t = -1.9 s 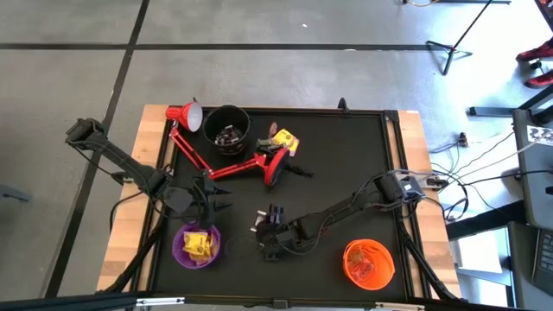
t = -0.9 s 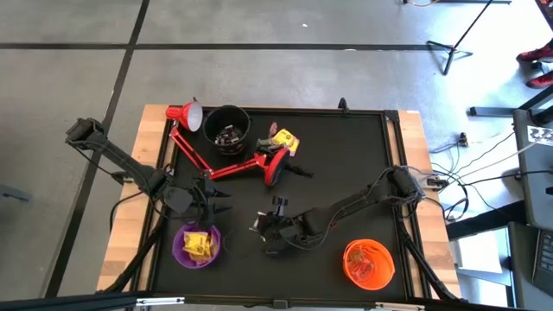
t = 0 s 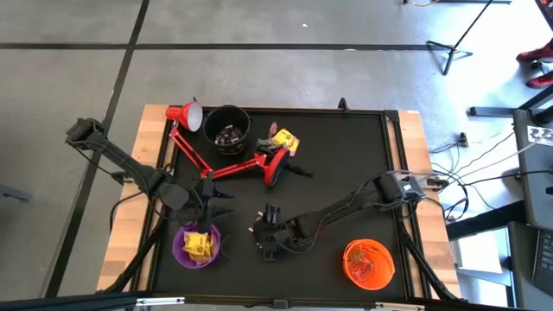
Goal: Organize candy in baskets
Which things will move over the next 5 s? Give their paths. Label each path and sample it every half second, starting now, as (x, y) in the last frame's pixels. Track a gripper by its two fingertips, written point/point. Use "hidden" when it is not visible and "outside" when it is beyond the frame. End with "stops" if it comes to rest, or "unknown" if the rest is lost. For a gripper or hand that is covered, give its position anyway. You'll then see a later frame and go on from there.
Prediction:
small dark wrapped candy: (257, 221) (258, 221) (259, 219) (254, 217) (248, 214) (245, 215) (241, 212) (235, 188) (228, 164) (226, 151) (227, 145)
left gripper: (235, 197)/(234, 210) (235, 197)/(234, 210) (235, 198)/(234, 211) (236, 202)/(233, 216) (241, 207)/(233, 221) (246, 206)/(242, 218) (247, 208)/(240, 218) (239, 185)/(235, 192) (231, 162)/(230, 166) (227, 152)/(226, 156) (224, 149)/(223, 155)
right gripper: (259, 215)/(251, 230) (258, 217)/(254, 226) (257, 217)/(255, 222) (254, 215)/(252, 219) (249, 212)/(248, 216) (246, 213)/(245, 218) (244, 211)/(243, 217) (253, 207)/(249, 217) (261, 203)/(255, 217) (264, 199)/(256, 213) (264, 194)/(256, 207)

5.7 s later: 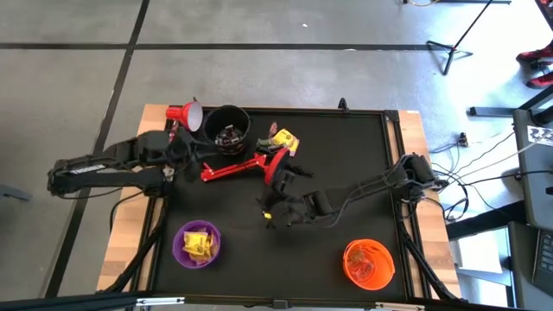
left gripper: (221, 145)/(219, 154) (212, 172)/(210, 181) (219, 176)/(214, 191) (224, 173)/(219, 188) (228, 169)/(224, 184) (231, 169)/(228, 181) (232, 175)/(231, 181) (232, 178)/(231, 183) (230, 176)/(231, 182) stops
right gripper: (264, 187)/(256, 200) (259, 178)/(250, 190) (258, 176)/(250, 187) (259, 176)/(250, 188) (259, 176)/(250, 188) (260, 175)/(251, 188) (261, 176)/(252, 188) (262, 179)/(255, 190) (263, 183)/(256, 194) (263, 187)/(257, 197) (266, 193)/(261, 203)

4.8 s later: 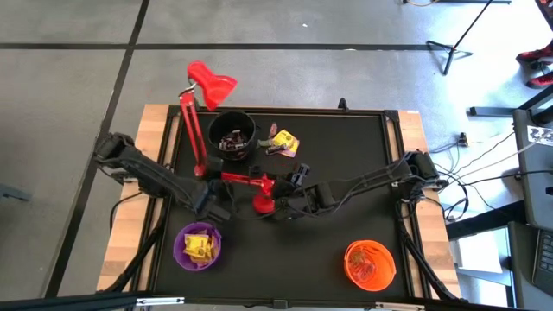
red desk lamp: (227, 143) (242, 148) (257, 153) (268, 162) (272, 174) (273, 181) (271, 180) (273, 180) (275, 171) (277, 165) (277, 170)
left gripper: (226, 174)/(230, 179) (229, 175)/(233, 181) (231, 177)/(236, 182) (237, 181)/(243, 186) (239, 184)/(245, 188) (237, 187)/(246, 193) (232, 191)/(246, 200) (228, 199)/(245, 208) (222, 200)/(244, 202) (214, 196)/(243, 205) (196, 186)/(228, 213)
right gripper: (264, 189)/(258, 200) (270, 198)/(264, 208) (276, 207)/(270, 217) (276, 208)/(271, 218) (275, 208)/(270, 217) (274, 207)/(269, 216) (274, 206)/(269, 216) (274, 206)/(269, 215) (272, 199)/(267, 208) (271, 195)/(265, 204) (273, 201)/(267, 212)

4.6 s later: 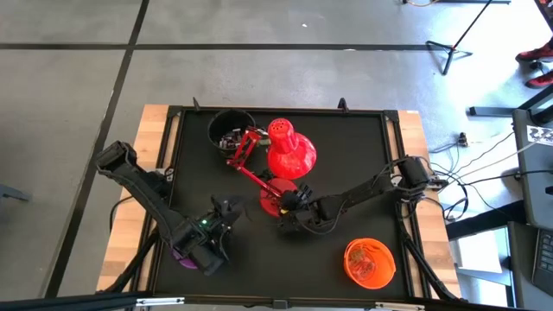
left gripper: (213, 195)/(243, 206) (192, 183)/(225, 214) (181, 168)/(209, 203) (187, 167)/(208, 195) (194, 165)/(206, 186) (200, 162)/(205, 177) (200, 152)/(207, 167) (201, 151)/(208, 165) (204, 155)/(211, 169) (206, 159)/(211, 173) (206, 161)/(213, 175)
right gripper: (270, 194)/(265, 203) (274, 202)/(267, 214) (278, 208)/(270, 222) (286, 194)/(278, 207) (293, 179)/(286, 192) (296, 163)/(290, 176) (284, 145)/(282, 160) (275, 143)/(274, 156) (274, 147)/(274, 153) (278, 151)/(278, 156) (282, 165)/(281, 170)

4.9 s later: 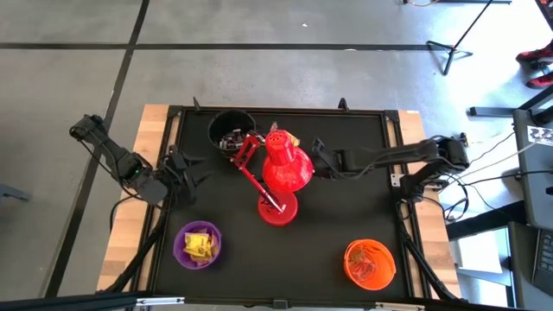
dark candy bar with white lettering: hidden hidden hidden hidden hidden (260, 194) (253, 198) (248, 200) (247, 201) stops
left gripper: (206, 159)/(212, 173) (208, 168)/(216, 183) (213, 172)/(217, 187) (213, 173)/(217, 187) (214, 174)/(219, 188) (218, 177)/(224, 192) (228, 185)/(232, 200) (244, 193)/(245, 207) (253, 195)/(252, 209) (254, 199)/(253, 207) (248, 202)/(247, 206)
right gripper: (283, 162)/(283, 167) (277, 177)/(276, 182) (271, 179)/(270, 184) (270, 177)/(269, 183) (268, 183)/(267, 188) (263, 192)/(261, 197) (256, 197)/(255, 202) (250, 200)/(250, 204) (250, 200)/(249, 205) (251, 199)/(248, 206) (255, 196)/(250, 209)

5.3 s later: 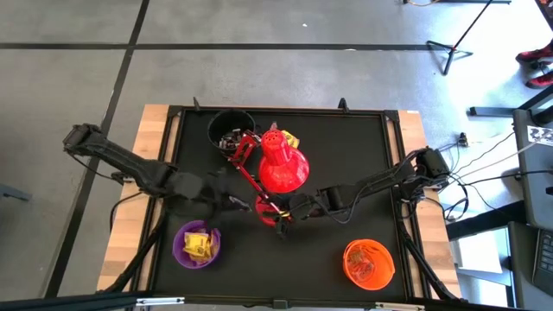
dark candy bar with white lettering: (239, 204) (218, 158) (202, 122) (219, 127) (235, 132) (230, 134) stops
left gripper: (242, 203)/(241, 207) (218, 157)/(219, 161) (201, 120)/(203, 124) (219, 125)/(219, 130) (233, 128)/(230, 136) (215, 120)/(215, 130) (208, 136)/(208, 147) (214, 158)/(212, 170) (218, 170)/(214, 183) (221, 176)/(216, 190) (223, 176)/(219, 189)
right gripper: (258, 197)/(253, 210) (260, 195)/(255, 208) (262, 193)/(256, 206) (262, 192)/(256, 205) (262, 192)/(256, 205) (262, 191)/(256, 204) (262, 183)/(258, 196) (265, 173)/(261, 187) (266, 161)/(264, 174) (268, 147)/(266, 161) (270, 135)/(269, 149)

